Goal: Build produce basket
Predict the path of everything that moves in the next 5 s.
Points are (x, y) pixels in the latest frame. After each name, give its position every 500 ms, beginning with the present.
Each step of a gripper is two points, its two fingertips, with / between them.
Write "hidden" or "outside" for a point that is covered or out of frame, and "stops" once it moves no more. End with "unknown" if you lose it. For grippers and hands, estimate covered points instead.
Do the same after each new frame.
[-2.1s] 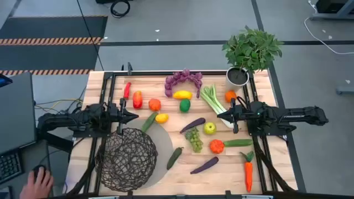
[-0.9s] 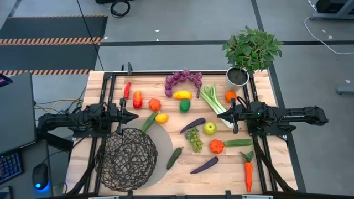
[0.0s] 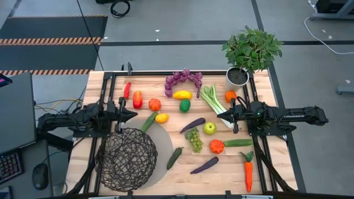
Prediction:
robot's left gripper: (138, 114)/(138, 114) (138, 111)/(138, 111) (145, 93)/(145, 94) (151, 86)/(151, 87) (151, 82)/(151, 82) (128, 82)/(135, 85) (118, 83)/(127, 85) (120, 87)/(129, 89) (121, 90)/(129, 92) (122, 93)/(131, 95) (123, 94)/(130, 95)
robot's right gripper: (217, 116)/(217, 115) (217, 115)/(217, 114) (226, 93)/(226, 93) (214, 80)/(214, 80) (212, 73)/(212, 72) (205, 85)/(206, 83) (199, 94)/(204, 89) (195, 99)/(202, 95) stops

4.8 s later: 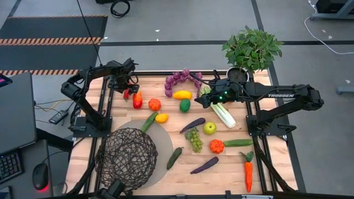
robot's left gripper: (123, 93)/(130, 95) (124, 94)/(129, 95) (125, 94)/(129, 95) (126, 97)/(128, 98) (126, 89)/(128, 90) (125, 85)/(129, 88) (121, 89)/(128, 95) (124, 89)/(130, 95) (123, 89)/(129, 95) (126, 83)/(131, 89) (122, 92)/(128, 97)

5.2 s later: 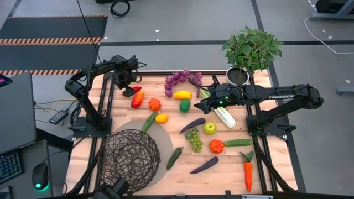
black wire basket: (129, 161) (129, 161) (129, 161) (129, 161) (129, 159) (130, 160) (130, 162) (131, 163) (133, 159) (135, 156) (136, 155)

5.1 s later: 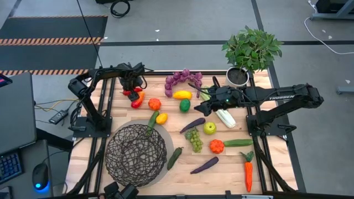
green apple: (210, 128) (210, 128) (210, 128) (210, 128) (209, 129) (207, 130) (196, 129) (172, 129) (157, 137) (136, 149) (124, 152)
robot's left gripper: (127, 89)/(132, 97) (126, 90)/(131, 98) (124, 89)/(131, 96) (132, 95)/(139, 98) (143, 98)/(149, 100) (145, 103)/(151, 106) (147, 107)/(152, 110) (147, 91)/(151, 92) (143, 87)/(146, 87) (143, 89)/(146, 89) (140, 98)/(145, 100)
robot's right gripper: (195, 107)/(201, 104) (198, 106)/(205, 103) (215, 111)/(224, 107) (215, 123)/(222, 118) (209, 129)/(216, 124) (204, 135)/(213, 129) (197, 131)/(204, 127) (169, 125)/(171, 117) (157, 143)/(158, 133) (160, 139)/(163, 128) (188, 126)/(190, 114)

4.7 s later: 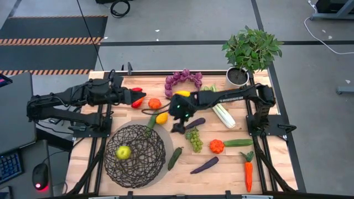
purple eggplant: (194, 124) (194, 124) (194, 124) (194, 124) (192, 124) (191, 125) (189, 119) (186, 103) (171, 83) (162, 83) (152, 93)
robot's left gripper: (143, 93)/(146, 94) (136, 100)/(143, 103) (134, 99)/(142, 101) (136, 98)/(143, 100) (137, 99)/(144, 100) (137, 100)/(144, 100) (138, 99)/(146, 99) (145, 82)/(149, 90) (151, 70)/(155, 80) (162, 73)/(165, 81) (162, 76)/(163, 79)
robot's right gripper: (173, 132)/(175, 120) (196, 126)/(197, 114) (210, 126)/(210, 114) (208, 126)/(208, 115) (201, 125)/(200, 115) (200, 128)/(197, 118) (201, 124)/(200, 121) (194, 109)/(195, 106) (177, 89)/(177, 87) (168, 95)/(168, 93) (167, 92)/(167, 90)

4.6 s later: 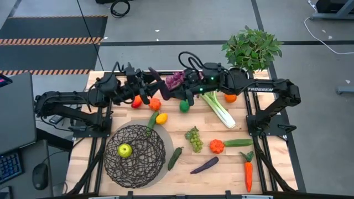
purple eggplant: (160, 84) (150, 95) (139, 106) (129, 117) (137, 126) (145, 136) (150, 142) (150, 142) (146, 143) (141, 145) (141, 146)
robot's left gripper: (162, 73)/(165, 81) (161, 76)/(162, 79) (150, 84)/(151, 87) (132, 115)/(133, 117) (136, 129)/(140, 135) (148, 117)/(152, 122) (154, 118)/(157, 124) (157, 127)/(159, 135) (157, 126)/(160, 134) (154, 133)/(157, 138) (148, 113)/(153, 117)
robot's right gripper: (167, 95)/(167, 93) (167, 91)/(168, 89) (174, 94)/(175, 91) (178, 95)/(181, 92) (182, 93)/(184, 90) (204, 100)/(206, 96) (213, 104)/(217, 101) (207, 116)/(212, 112) (208, 118)/(212, 114) (215, 120)/(218, 114) (215, 117)/(219, 112)

